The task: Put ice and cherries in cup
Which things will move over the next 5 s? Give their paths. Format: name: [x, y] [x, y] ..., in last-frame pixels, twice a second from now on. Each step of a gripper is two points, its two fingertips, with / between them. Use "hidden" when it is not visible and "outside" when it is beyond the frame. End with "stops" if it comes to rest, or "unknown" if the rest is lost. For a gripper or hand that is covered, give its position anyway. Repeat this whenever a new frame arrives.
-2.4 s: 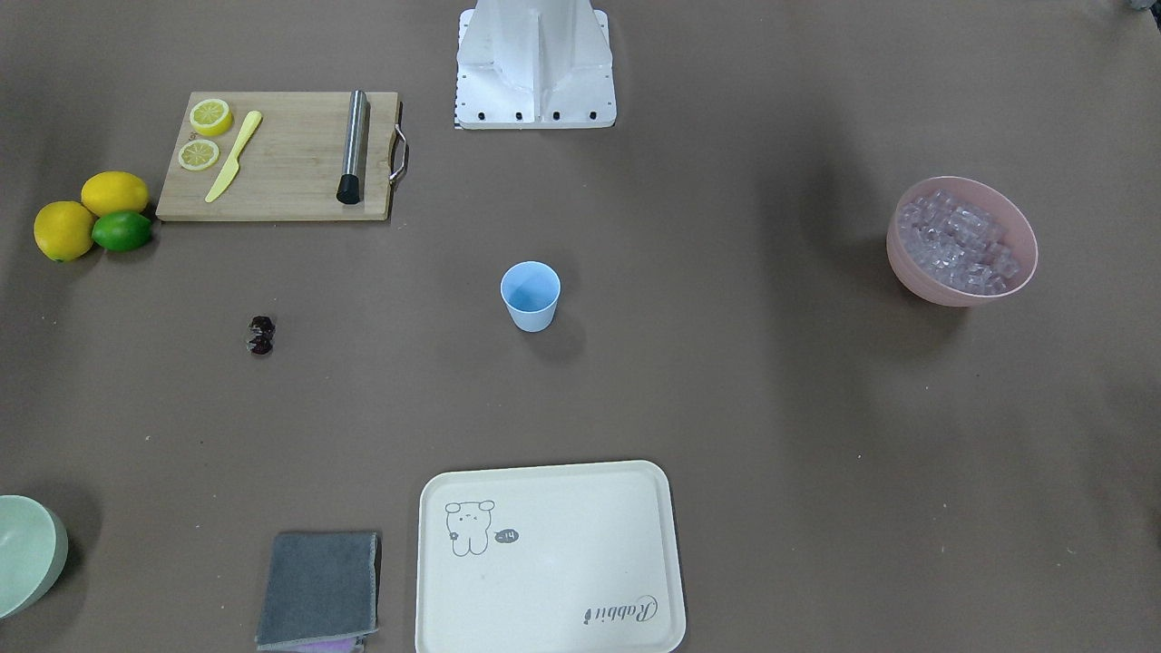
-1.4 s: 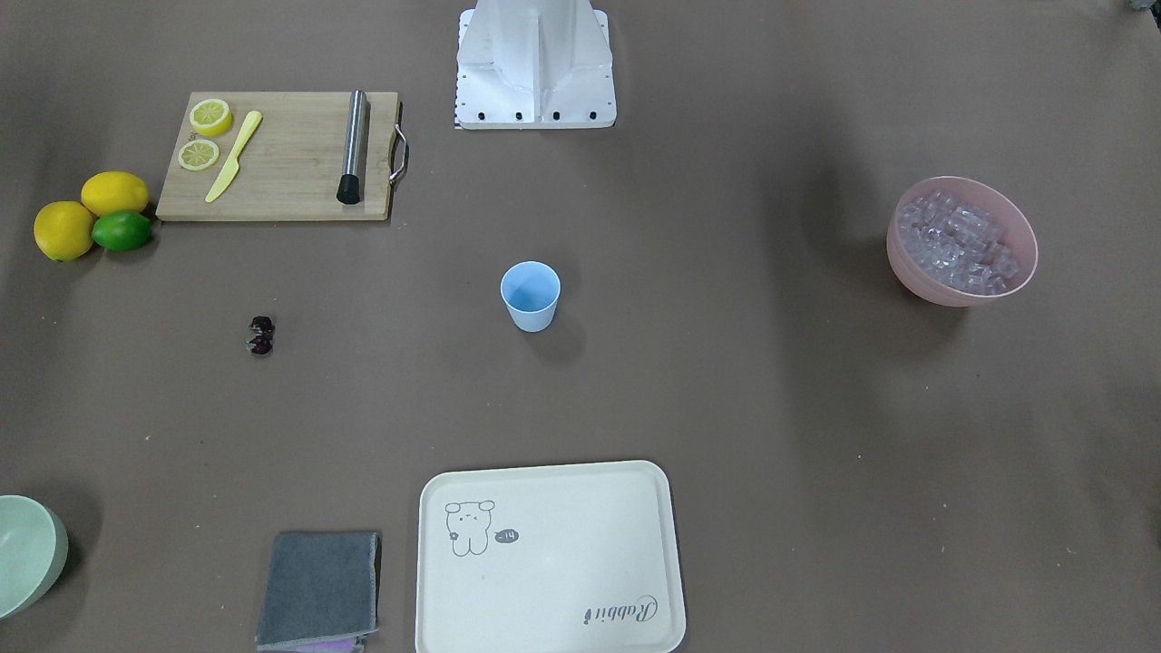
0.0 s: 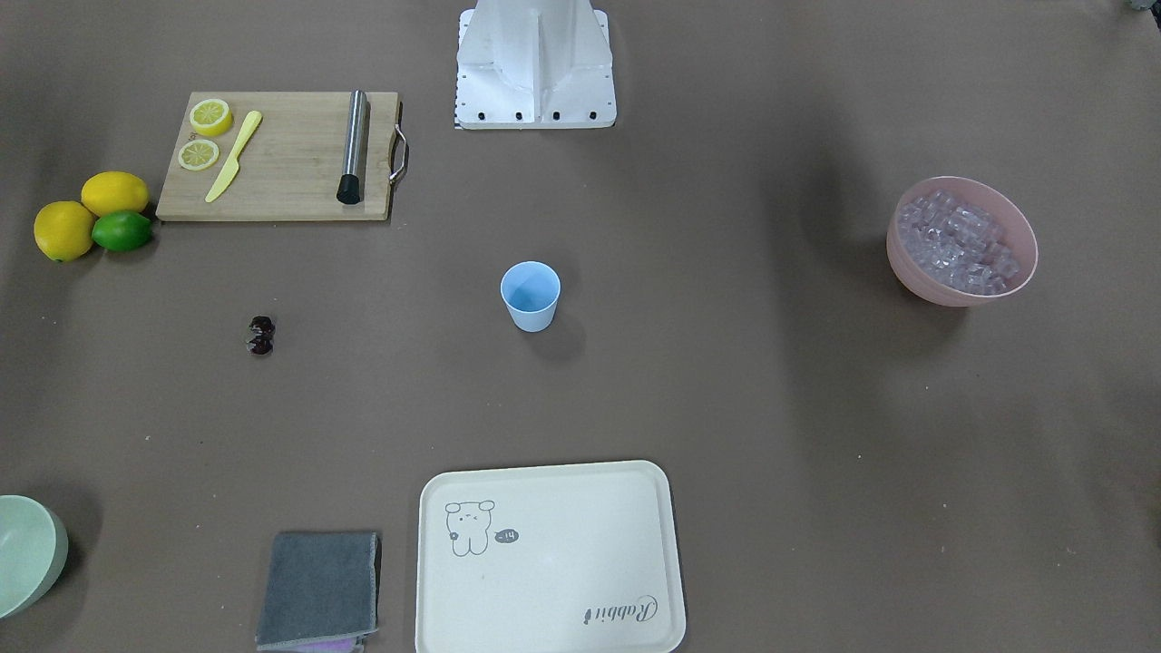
robot's left gripper: outside outside/[1159, 236] [1136, 269]/[1064, 243] [1040, 275]/[972, 244] [983, 262]/[925, 230] [964, 259]/[924, 236] [956, 262]/[919, 240] [945, 263]/[909, 241] [939, 265]/[903, 243] stops

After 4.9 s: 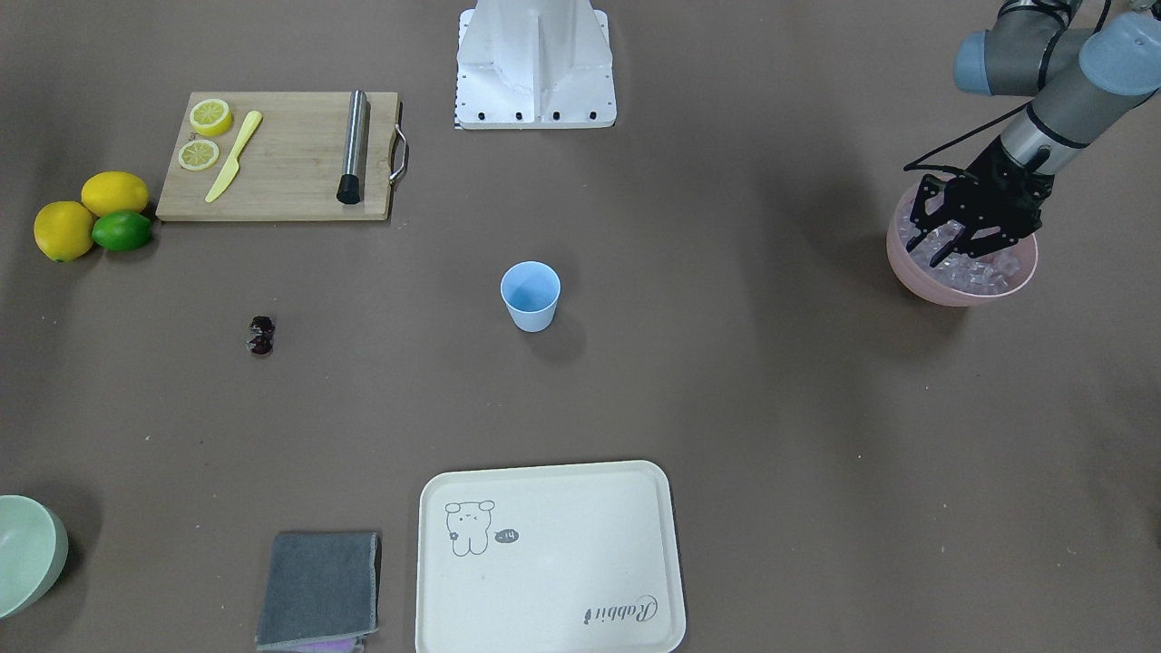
robot's left gripper: [932, 263]/[908, 249] [931, 262]/[910, 249] [926, 258]/[916, 252] [924, 252]/[922, 250] [961, 253]/[927, 234] [988, 254]/[932, 226] [981, 259]/[932, 234] [977, 267]/[929, 243] [964, 265]/[930, 247] stops

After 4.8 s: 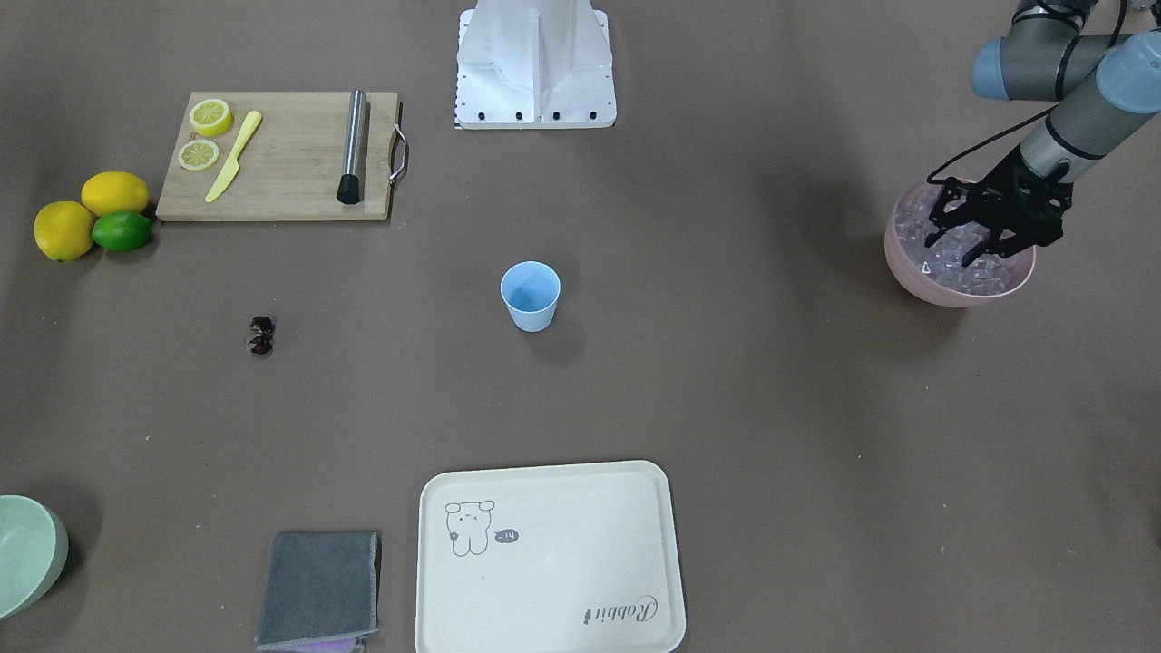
small clear ice cube: [945, 252] [945, 252] [950, 245] [955, 236] [949, 228] [817, 228] [686, 227] [555, 227] [549, 243] [537, 281] [532, 301]
robot's left gripper: [961, 261]/[927, 243] [956, 260]/[927, 244] [945, 255]/[932, 248] [955, 240]/[941, 232] [960, 237]/[946, 229] [881, 275]/[866, 265] [663, 242]/[648, 231] [562, 232]/[548, 223] [551, 256]/[537, 247] [539, 275]/[525, 267] [561, 282]/[514, 258]

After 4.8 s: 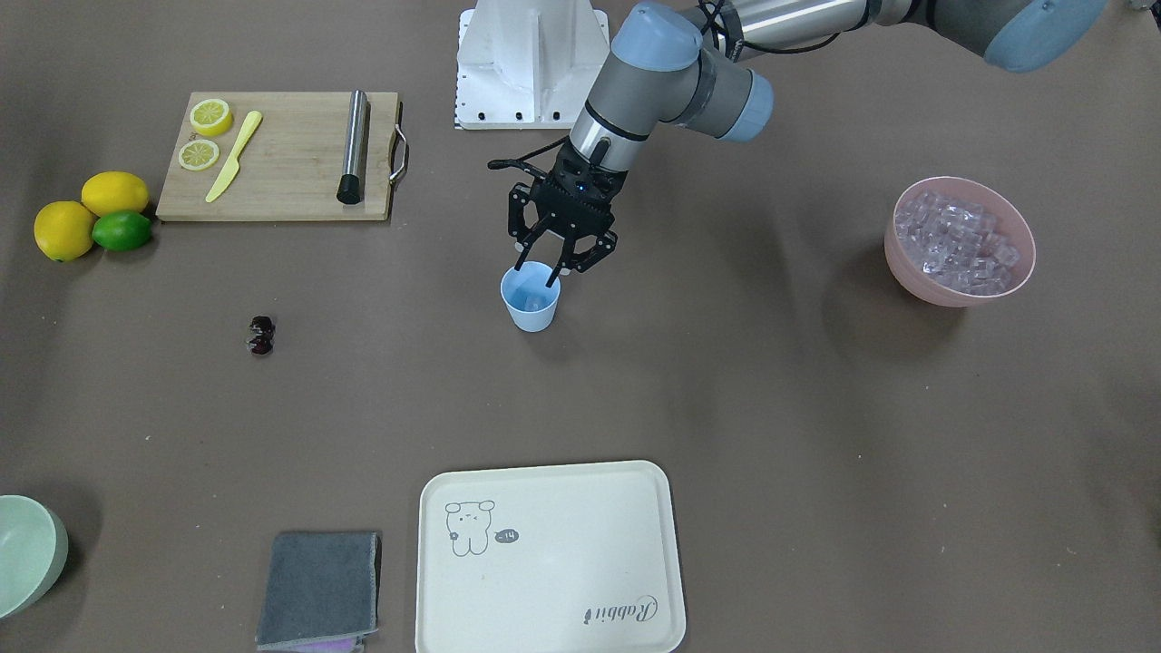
robot's left gripper: [543, 280]/[524, 269] [607, 270]/[545, 244] [828, 248]/[755, 232] [967, 230]/[894, 209] [1006, 231]/[942, 203] [989, 254]/[931, 220] [987, 264]/[930, 231] [992, 253]/[934, 223] [1022, 236]/[961, 217] [1022, 232]/[960, 214] [1005, 229]/[944, 213]

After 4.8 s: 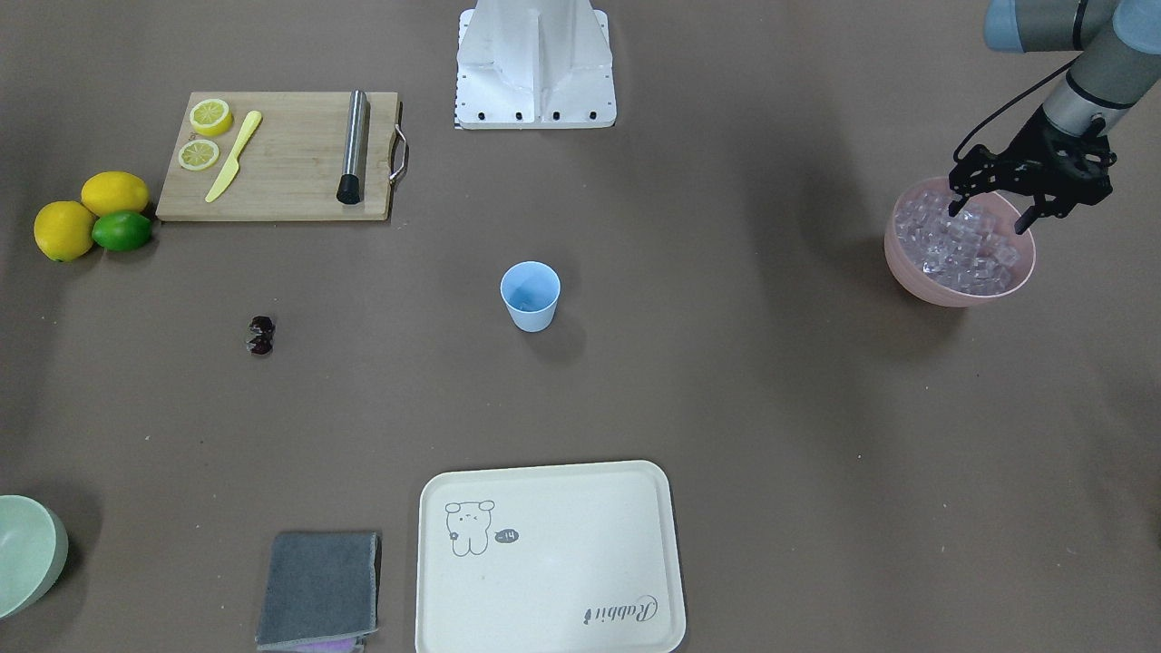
oblong clear ice piece: [960, 221] [960, 221] [960, 221] [960, 221] [960, 221] [960, 221] [960, 220] [961, 219] [965, 218] [974, 218] [983, 218]
robot's left gripper: [1015, 230]/[953, 213] [995, 229]/[935, 213] [982, 229]/[931, 215] [982, 228]/[932, 215] [984, 227]/[938, 215] [980, 227]/[937, 216] [979, 228]/[937, 217] [979, 229]/[936, 217] [982, 225]/[941, 215] [980, 221]/[946, 212] [999, 224]/[963, 215]

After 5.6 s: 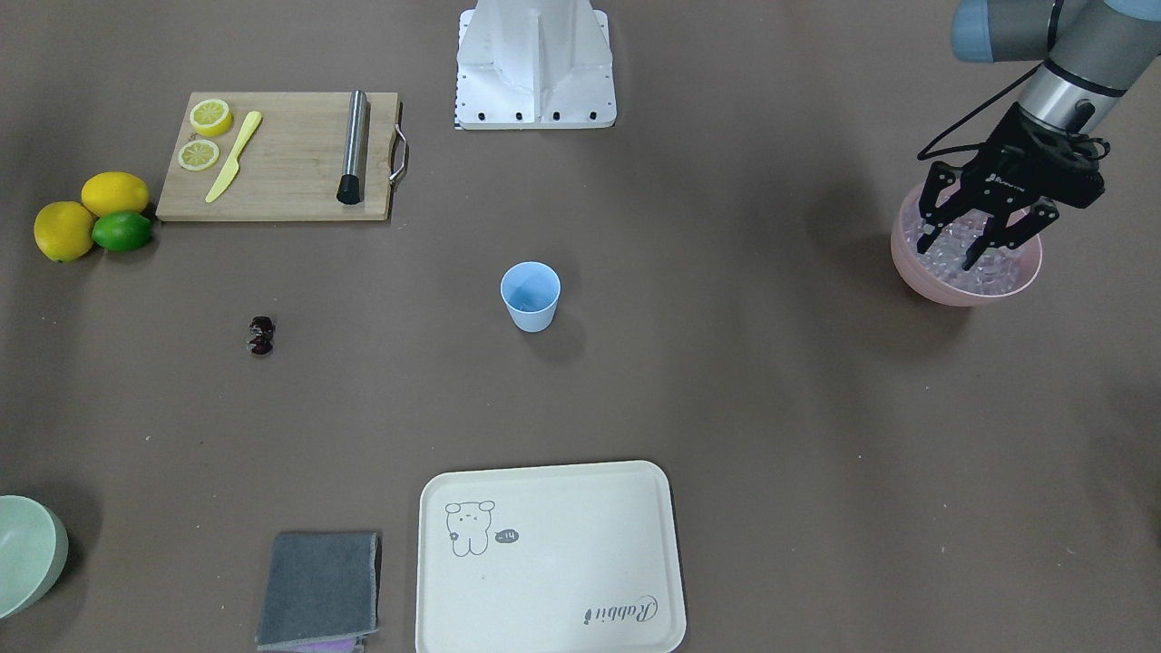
oblong clear ice piece: [943, 256] [754, 252] [571, 250] [539, 270] [525, 280] [527, 291] [530, 301] stops
robot's left gripper: [926, 279]/[886, 263] [715, 279]/[676, 261] [590, 260]/[553, 244] [553, 286]/[517, 272] [541, 286]/[505, 272] [565, 277]/[502, 249] [652, 285]/[581, 261] [815, 347]/[729, 338] [911, 373]/[815, 367] [1045, 377]/[945, 376] [1112, 366]/[1007, 361]
robot's right gripper: outside outside outside outside outside outside outside [88, 315]/[7, 335] [197, 322]/[121, 335] [247, 317]/[175, 328] [269, 331]/[199, 342]

